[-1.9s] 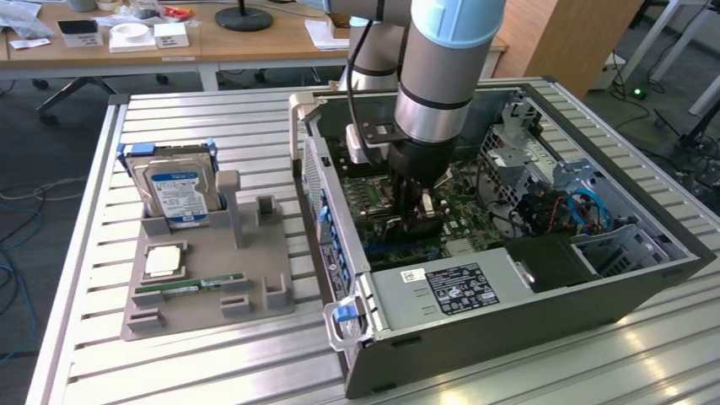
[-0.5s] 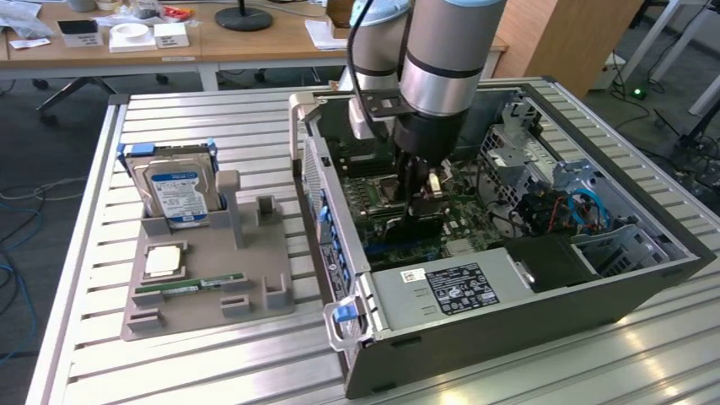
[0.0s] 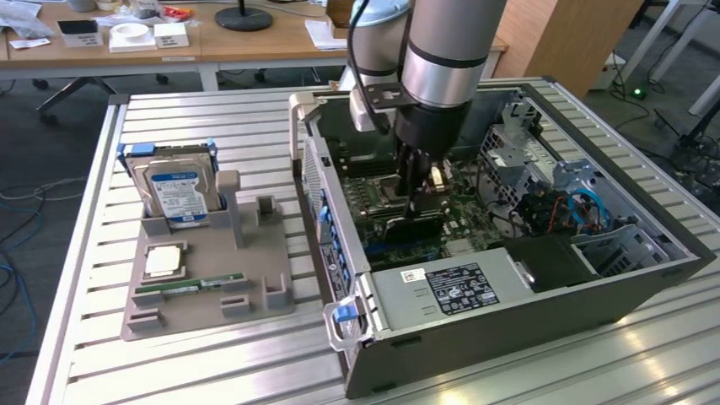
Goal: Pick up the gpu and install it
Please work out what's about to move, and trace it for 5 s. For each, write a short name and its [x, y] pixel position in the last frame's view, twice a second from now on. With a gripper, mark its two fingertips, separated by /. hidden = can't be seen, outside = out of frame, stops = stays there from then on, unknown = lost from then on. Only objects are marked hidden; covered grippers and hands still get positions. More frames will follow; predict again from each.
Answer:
gripper: [403, 197]/[410, 217] [403, 196]/[410, 216] [403, 196]/[410, 216] [403, 197]/[410, 217] [401, 201]/[409, 221] [400, 205]/[407, 225] [399, 208]/[406, 228] stops

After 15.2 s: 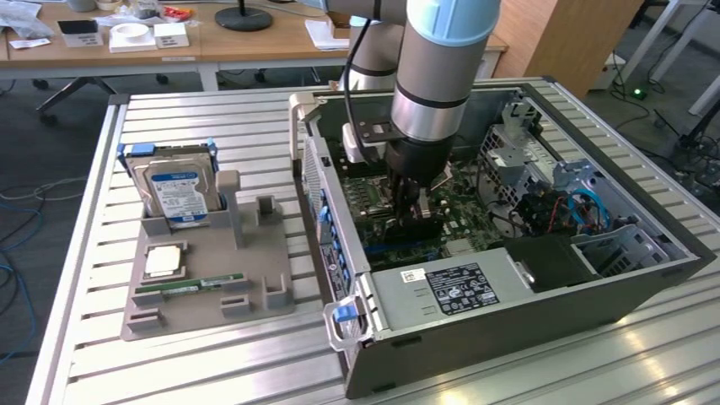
gripper: [396, 222]/[399, 231] [396, 222]/[399, 231] [395, 220]/[400, 233] [394, 216]/[401, 236] [396, 211]/[403, 231] [398, 203]/[405, 223] [400, 193]/[408, 213] [403, 184]/[411, 204] [404, 178]/[412, 198] stops

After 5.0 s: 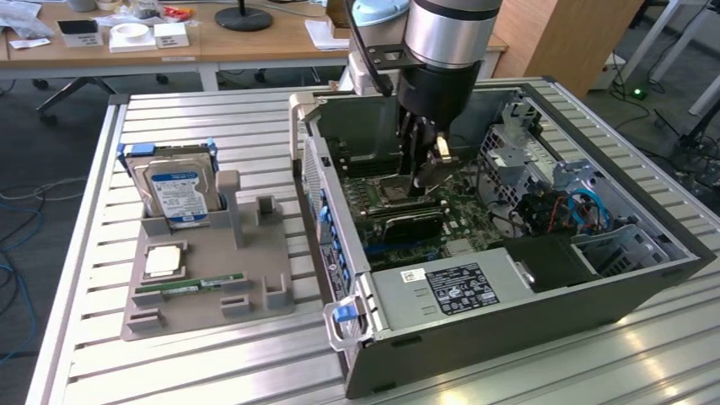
gripper: [405, 175]/[413, 195] [405, 175]/[413, 195] [407, 180]/[411, 191] [409, 186]/[409, 186] [409, 186]/[409, 186] [408, 188]/[408, 188] [407, 193]/[407, 193] [406, 197]/[406, 198] [404, 202]/[404, 202] [403, 206]/[403, 207] [402, 209]/[402, 209]

